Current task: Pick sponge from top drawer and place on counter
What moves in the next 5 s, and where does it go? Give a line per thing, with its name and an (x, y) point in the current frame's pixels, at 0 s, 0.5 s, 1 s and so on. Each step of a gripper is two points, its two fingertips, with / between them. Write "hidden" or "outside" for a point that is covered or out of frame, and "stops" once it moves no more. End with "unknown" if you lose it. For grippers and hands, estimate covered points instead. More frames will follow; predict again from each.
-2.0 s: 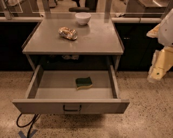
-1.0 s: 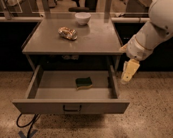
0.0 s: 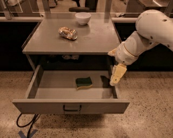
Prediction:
robot gripper: (112, 84)/(108, 54) (100, 85)/(96, 55) (90, 85)/(85, 55) (84, 85)/(78, 55) (82, 87)/(77, 57) (74, 89)/(69, 62) (71, 90)/(67, 64) (71, 91)/(67, 66) (71, 93)/(68, 69) (71, 94)/(69, 71) (73, 94)/(72, 71)

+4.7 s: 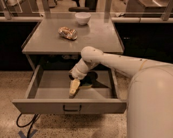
green and yellow sponge: (84, 83) (84, 83) (84, 83) (84, 83) (84, 83) (84, 83) (84, 83) (85, 83) (88, 76) (91, 67) (94, 61)
robot gripper: (71, 95)/(69, 72) (74, 94)/(74, 71) (76, 94)/(77, 72) (78, 95)/(79, 74) (80, 96)/(82, 75) (79, 92)/(81, 77) (79, 87)/(81, 79) (80, 87)/(81, 79) (82, 81)/(84, 73) (85, 73)/(87, 65) (87, 67)/(89, 59)

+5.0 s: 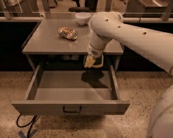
green and yellow sponge: (94, 61) (87, 49) (77, 33) (77, 24) (81, 26) (84, 26) (84, 25) (95, 27) (99, 31) (101, 36) (99, 39)
robot gripper: (87, 67)/(89, 59) (81, 58)/(83, 49) (71, 44)/(74, 34) (72, 36)/(74, 26) (76, 36)/(77, 27) (79, 36)/(81, 27) (79, 34)/(80, 25) (90, 35)/(91, 26) (94, 38)/(95, 30) (96, 42)/(97, 33) (94, 44)/(96, 36)

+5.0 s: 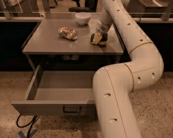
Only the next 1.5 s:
robot gripper: (94, 44)/(96, 36) (94, 46)/(96, 34) (94, 47)/(96, 31) (94, 48)/(96, 29)

